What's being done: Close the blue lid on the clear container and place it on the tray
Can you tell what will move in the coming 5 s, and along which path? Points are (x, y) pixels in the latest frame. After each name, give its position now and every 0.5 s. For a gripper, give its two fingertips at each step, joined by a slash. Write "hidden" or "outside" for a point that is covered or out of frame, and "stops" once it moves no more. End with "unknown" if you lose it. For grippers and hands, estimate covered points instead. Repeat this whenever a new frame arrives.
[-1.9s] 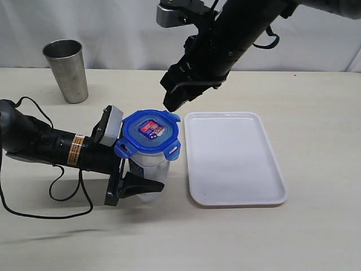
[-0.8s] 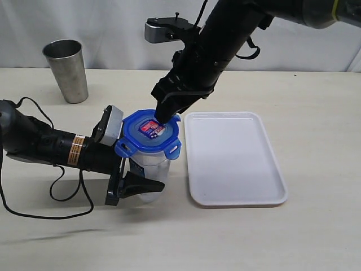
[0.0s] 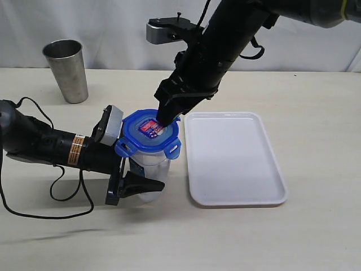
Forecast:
blue snap lid: (149, 133) (149, 134) (146, 138) (147, 134) (148, 131) (149, 129) (153, 129) (152, 129) (150, 127) (149, 125) (148, 122)
clear plastic container: (149, 164) (148, 164) (147, 166) (148, 164) (149, 162) (149, 161) (150, 160) (150, 160) (149, 160) (149, 158) (148, 155)
robot's left gripper: (166, 154)/(164, 187) (166, 154)/(164, 187) (166, 156)/(163, 190) (166, 155)/(163, 188) (165, 153)/(164, 185) (165, 153)/(164, 185) (165, 152)/(165, 183) (165, 151)/(165, 182) (165, 152)/(165, 183) (165, 151)/(165, 182) (164, 147)/(166, 176)
robot's right gripper: (163, 114)/(183, 105) (152, 125)/(173, 118) (148, 137)/(166, 133) (152, 125)/(174, 118) (154, 98)/(176, 86) (130, 96)/(148, 78) (130, 144)/(148, 120) (124, 156)/(145, 124) (99, 137)/(125, 104) (130, 138)/(145, 118) (133, 141)/(144, 119)

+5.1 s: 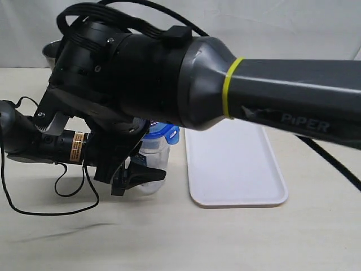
blue snap lid: (148, 121) (148, 122) (150, 125) (149, 126) (149, 126) (148, 125) (148, 125) (143, 120) (143, 134) (149, 145) (158, 150)
robot's left gripper: (164, 147)/(166, 176) (163, 145)/(166, 173) (165, 148)/(166, 178) (165, 150)/(165, 181) (165, 150)/(165, 182) (165, 151)/(165, 182) (165, 151)/(165, 183) (161, 147)/(162, 176) (162, 144)/(161, 178) (164, 148)/(157, 185) (161, 148)/(152, 185)
robot's right gripper: (133, 141)/(143, 119) (140, 136)/(146, 117) (136, 139)/(147, 112) (147, 117)/(159, 83) (184, 143)/(176, 111) (183, 143)/(177, 119) (174, 143)/(169, 120) (164, 139)/(162, 121) (167, 133)/(168, 117) (145, 74)/(156, 59) (157, 124)/(162, 111)

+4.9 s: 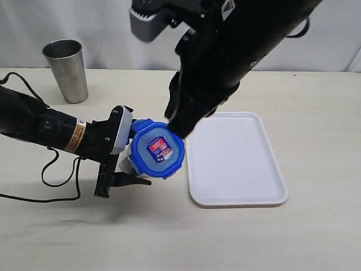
blue snap lid: (157, 150) (159, 154) (157, 161) (156, 168) (151, 172) (152, 173) (153, 174) (153, 179) (144, 167) (136, 136) (139, 110)
clear plastic container: (148, 154) (149, 157) (149, 161) (147, 165) (139, 169) (134, 168) (130, 168) (127, 170) (130, 162) (139, 144) (144, 136)
robot's left gripper: (159, 147)/(150, 183) (163, 149)/(153, 185) (165, 155)/(153, 192) (163, 155)/(150, 192) (159, 155)/(145, 193) (151, 152)/(137, 190) (151, 152)/(137, 190) (149, 152)/(136, 190) (148, 152)/(134, 191) (161, 134)/(152, 175) (160, 124)/(159, 159)
robot's right gripper: (170, 109)/(179, 98) (147, 125)/(152, 101) (150, 136)/(148, 107) (147, 151)/(144, 125) (143, 149)/(141, 131) (156, 152)/(154, 137) (147, 152)/(145, 137) (149, 158)/(146, 143) (148, 163)/(142, 149) (151, 67)/(155, 55) outside

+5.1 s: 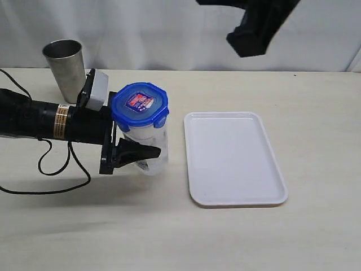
blue snap lid: (140, 105) (133, 66) (188, 56) (212, 81) (232, 107) (229, 118) (217, 114) (232, 89) (241, 92) (243, 101) (244, 101)
clear plastic container: (145, 134) (144, 100) (183, 87) (195, 94) (207, 101) (205, 97) (200, 91) (226, 105) (237, 122) (237, 131) (237, 132)
robot's left gripper: (159, 120)/(161, 153) (153, 87)/(166, 108) (188, 73)/(203, 100) (199, 74)/(204, 109) (221, 80)/(210, 115) (215, 83)/(192, 110) (219, 82)/(193, 107) (242, 84)/(256, 116) (241, 114)/(254, 139) (245, 118)/(256, 144) (242, 117)/(256, 147)

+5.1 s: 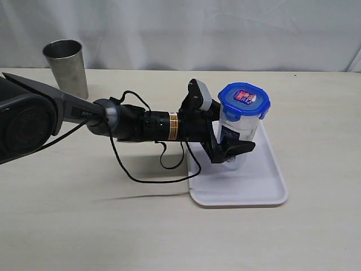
robot's left gripper: (240, 117)/(255, 148) (240, 125)/(251, 158) (227, 121)/(236, 153) (205, 116)/(212, 144) (191, 103)/(191, 103) (158, 52)/(158, 52) (105, 35)/(105, 35) (27, 12)/(27, 12) (11, 1)/(11, 1) outside outside

